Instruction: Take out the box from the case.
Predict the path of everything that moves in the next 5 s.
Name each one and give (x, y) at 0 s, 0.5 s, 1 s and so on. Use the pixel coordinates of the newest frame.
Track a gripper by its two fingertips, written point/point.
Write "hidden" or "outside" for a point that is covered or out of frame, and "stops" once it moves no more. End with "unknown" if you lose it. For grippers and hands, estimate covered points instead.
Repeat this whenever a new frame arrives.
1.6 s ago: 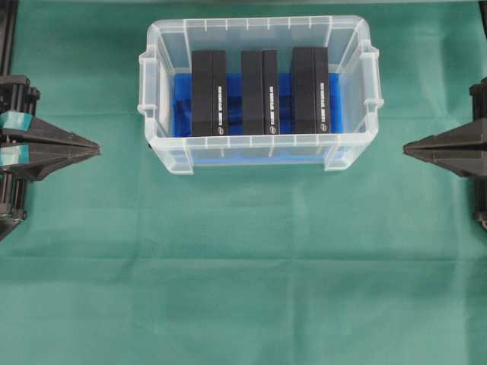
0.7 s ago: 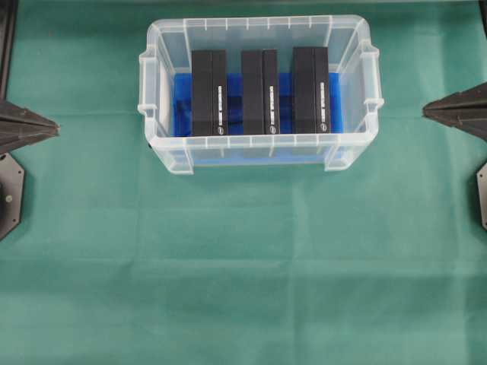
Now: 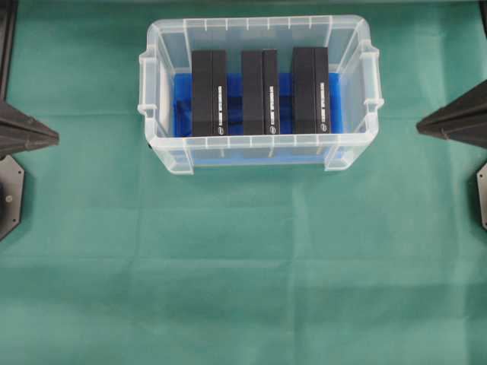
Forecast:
left gripper: (59, 135)/(59, 141) (43, 146)/(43, 152) (28, 157)/(27, 162) (20, 165)/(19, 169) (19, 161)/(18, 166) (16, 125)/(15, 130) (19, 96)/(18, 100) (28, 81)/(25, 85) (37, 89)/(35, 91) stops
right gripper: (417, 129)/(417, 125) (439, 137)/(439, 132) (461, 144)/(460, 139) (472, 155)/(478, 145) (471, 158)/(485, 144) (468, 125)/(485, 112) (464, 92)/(485, 82) (458, 71)/(485, 63) (457, 73)/(485, 65) (452, 74)/(485, 65) (429, 72)/(471, 64)

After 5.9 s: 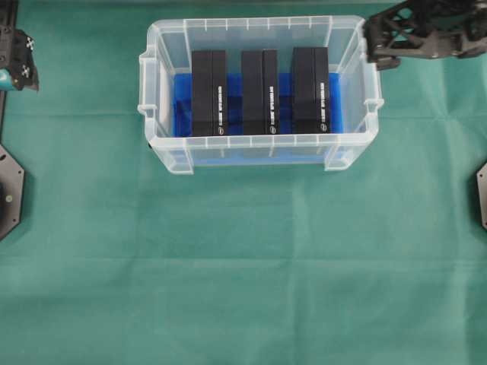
right gripper: (387, 68)/(442, 62) (331, 71)/(386, 65) (277, 79)/(332, 73) (264, 81)/(319, 75) (251, 84)/(306, 78) (238, 86)/(292, 80) (237, 90)/(291, 84) (235, 95)/(289, 89) (234, 99)/(287, 93) (234, 101)/(287, 95) (237, 104)/(288, 99)

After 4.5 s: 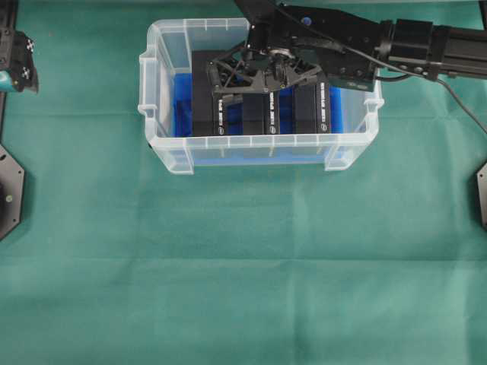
black rectangular box: (260, 97) (261, 97) (263, 97) (264, 97) (262, 94) (263, 82) (275, 62) (275, 45) (273, 46) (275, 45) (274, 67)
right gripper: (234, 101)/(287, 95) (237, 104)/(288, 99) (243, 105)/(285, 100) (244, 104)/(285, 100) (241, 97)/(282, 93) (242, 82)/(284, 78) (252, 58)/(298, 53) (250, 45)/(299, 40) (248, 46)/(298, 41) (249, 44)/(299, 40) (249, 66)/(299, 62)

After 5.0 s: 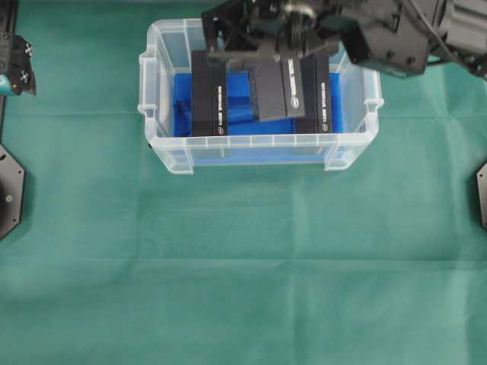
black rectangular box: (275, 64) (267, 135) (268, 223) (269, 245) (265, 247) (267, 249) (268, 251) (269, 251) (269, 248) (268, 246) (268, 244)
left gripper: (36, 94)/(34, 96) (29, 99)/(27, 101) (24, 99)/(22, 101) stops
right gripper: (249, 63)/(299, 59) (241, 138)/(292, 133) (243, 228)/(293, 221) (245, 251)/(294, 244) (243, 253)/(289, 246) (245, 253)/(289, 247) (247, 253)/(290, 248) (247, 252)/(291, 247) (245, 248)/(292, 243) (242, 244)/(294, 238) (239, 240)/(295, 233)

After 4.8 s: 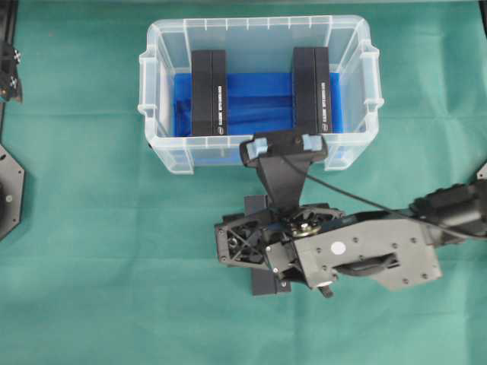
left gripper: (22, 100)/(20, 103) (22, 100)/(20, 103) (22, 100)/(20, 102) (22, 100)/(19, 102) (21, 100)/(19, 102) (20, 100)/(18, 103) (20, 101)/(17, 103) (20, 101)/(17, 103) (20, 101)/(17, 103) (24, 100)/(20, 102) (52, 92)/(30, 93)
right gripper: (240, 242)/(294, 236) (237, 237)/(296, 229) (283, 235)/(343, 229) (342, 234)/(402, 230) (401, 233)/(461, 231) (441, 208)/(485, 202) (444, 139)/(485, 127) (448, 101)/(485, 91) (449, 86)/(485, 76) (448, 85)/(485, 76) (446, 84)/(485, 75)

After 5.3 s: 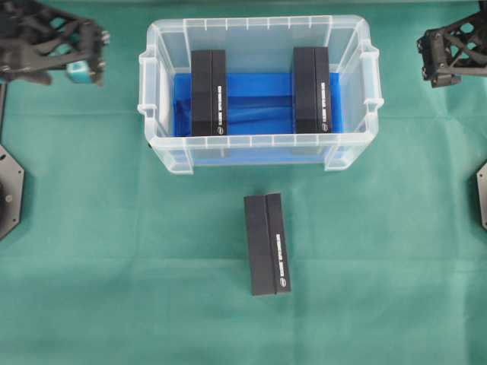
left gripper: (87, 82)/(40, 82) (184, 69)/(121, 69) (235, 72)/(169, 71) (234, 73)/(169, 72) (233, 73)/(169, 72) (232, 75)/(169, 74) (234, 86)/(170, 85) (236, 97)/(171, 97) (235, 101)/(174, 101) (233, 102)/(177, 102) (231, 102)/(180, 103)
right gripper: (444, 83)/(485, 74) (443, 82)/(485, 73) (440, 82)/(485, 73) (439, 82)/(485, 73) (439, 82)/(485, 73) (438, 83)/(485, 74) (438, 86)/(485, 76) (437, 89)/(485, 79) (436, 90)/(485, 81) stops

